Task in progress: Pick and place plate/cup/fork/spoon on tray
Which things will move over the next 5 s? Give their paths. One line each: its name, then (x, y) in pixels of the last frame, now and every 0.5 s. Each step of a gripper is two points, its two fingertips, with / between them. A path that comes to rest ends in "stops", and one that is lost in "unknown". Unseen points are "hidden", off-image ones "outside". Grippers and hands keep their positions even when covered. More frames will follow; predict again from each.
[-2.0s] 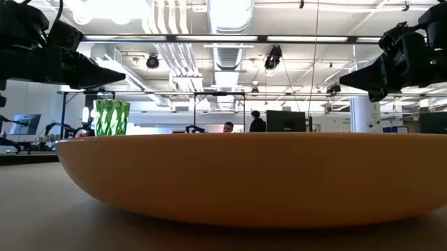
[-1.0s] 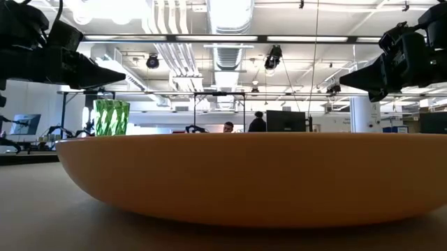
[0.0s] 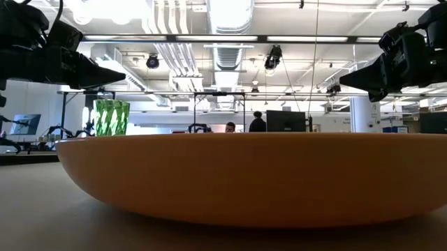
robot's left gripper: (122, 80)/(122, 80) (122, 80)/(122, 80) (122, 80)/(122, 79) (122, 79)/(122, 79) (123, 79)/(123, 79) (124, 64)/(124, 63) (120, 28)/(120, 28) outside outside outside outside
robot's right gripper: (342, 88)/(342, 88) (342, 88)/(342, 88) (342, 88)/(342, 88) (342, 88)/(342, 88) (342, 88)/(342, 88) (341, 88)/(341, 88) (342, 26)/(342, 26) outside outside (248, 42)/(250, 53) (279, 97)/(279, 110)

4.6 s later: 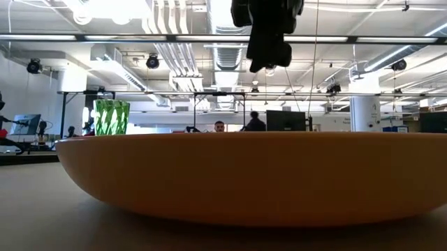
orange plate: (269, 180) (269, 180) (269, 180) (269, 180) (269, 179) (267, 166) (263, 136) (259, 105) (277, 105) (274, 137) (282, 148)
robot's right gripper: (249, 52)/(252, 65) (290, 117)/(289, 126) (289, 133)/(290, 136) (273, 137)/(275, 140) (276, 157)/(277, 160) (281, 170)/(281, 171) (261, 140)/(261, 141) (267, 69)/(267, 69) (295, 76)/(295, 76) (298, 127)/(298, 127) (312, 147)/(312, 147)

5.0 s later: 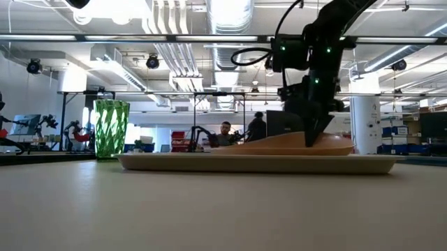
green faceted cup: (111, 130) (111, 130) (111, 130) (111, 130) (111, 130) (111, 130) (111, 130) (111, 130) (111, 130) (111, 131) (119, 122)
robot's left gripper: outside outside outside (119, 32)/(119, 32) (113, 68)/(113, 68) (115, 65)/(118, 66) (103, 74)/(106, 75) (106, 87)/(109, 87) (109, 93)/(111, 95) (106, 102)/(109, 104) (107, 110)/(107, 111)
robot's right gripper: (312, 147)/(312, 147) (305, 148)/(307, 148) (303, 144)/(307, 143) (244, 67)/(247, 71) outside outside outside stops

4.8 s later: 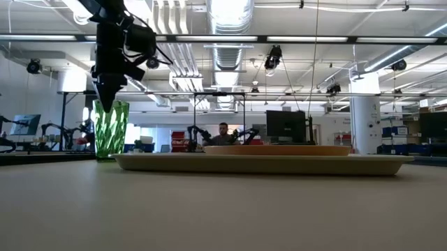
green faceted cup: (110, 131) (131, 108) (162, 88) (188, 94) (190, 116) (189, 121) (189, 125) (189, 129) (193, 131) (196, 131) (197, 131)
robot's left gripper: (106, 108)/(107, 110) (112, 105)/(112, 105) (170, 48)/(170, 48) (186, 83)/(186, 83) (191, 93)/(191, 93) (188, 97)/(188, 97) (188, 102)/(188, 102) (186, 108)/(186, 108) (191, 104)/(191, 104) (203, 79)/(204, 78) (178, 4)/(178, 3)
robot's right gripper: outside outside outside outside outside outside outside outside outside outside outside/(256, 5)

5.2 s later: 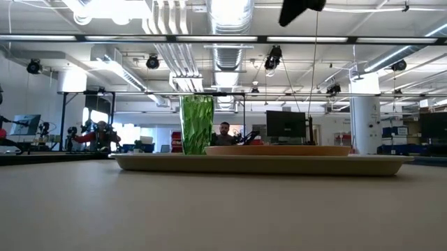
orange plate: (278, 154) (278, 154) (278, 154) (278, 154) (278, 154) (264, 154) (256, 154) stops
green faceted cup: (197, 131) (197, 131) (197, 131) (197, 131) (197, 131) (189, 131) (183, 131) stops
beige tray: (261, 164) (261, 164) (261, 164) (261, 164) (261, 164) (241, 163) (231, 163) stops
robot's left gripper: outside outside outside outside outside (134, 4)/(134, 4) (135, 4)/(135, 4) (135, 4)/(135, 4) (137, 5)/(137, 5) stops
robot's right gripper: (281, 25)/(281, 26) (339, 80)/(339, 80) (408, 122)/(408, 122) (417, 142)/(417, 142) (400, 169)/(400, 169) (362, 158)/(362, 158) (341, 146)/(341, 146) (363, 157)/(363, 157) (378, 162)/(378, 162) (343, 146)/(343, 146) (373, 141)/(373, 141)

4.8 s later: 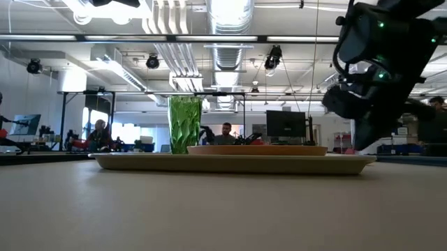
orange plate: (257, 154) (257, 154) (257, 154) (256, 154) (256, 154) (248, 154) (239, 154) (233, 154) (225, 154) (221, 154) (221, 154)
green faceted cup: (184, 131) (184, 131) (184, 131) (183, 131) (183, 131) (182, 131) (181, 131) (179, 131) (174, 131) stops
beige tray: (233, 163) (233, 163) (232, 163) (230, 163) (230, 163) (228, 163) (226, 163) (222, 163) (213, 162) (207, 162) (207, 162)
robot's left gripper: (139, 6)/(139, 6) (138, 5)/(138, 5) (138, 5)/(138, 5) (136, 9)/(136, 9) (131, 21)/(131, 21) stops
robot's right gripper: (361, 148)/(361, 148) (374, 158)/(375, 158) (356, 160)/(356, 160) (327, 130)/(328, 130) (330, 114)/(330, 114) (318, 165)/(319, 165) (346, 138)/(346, 138) (356, 157)/(356, 157) (333, 160)/(333, 160) (336, 133)/(336, 133) (339, 126)/(347, 128)

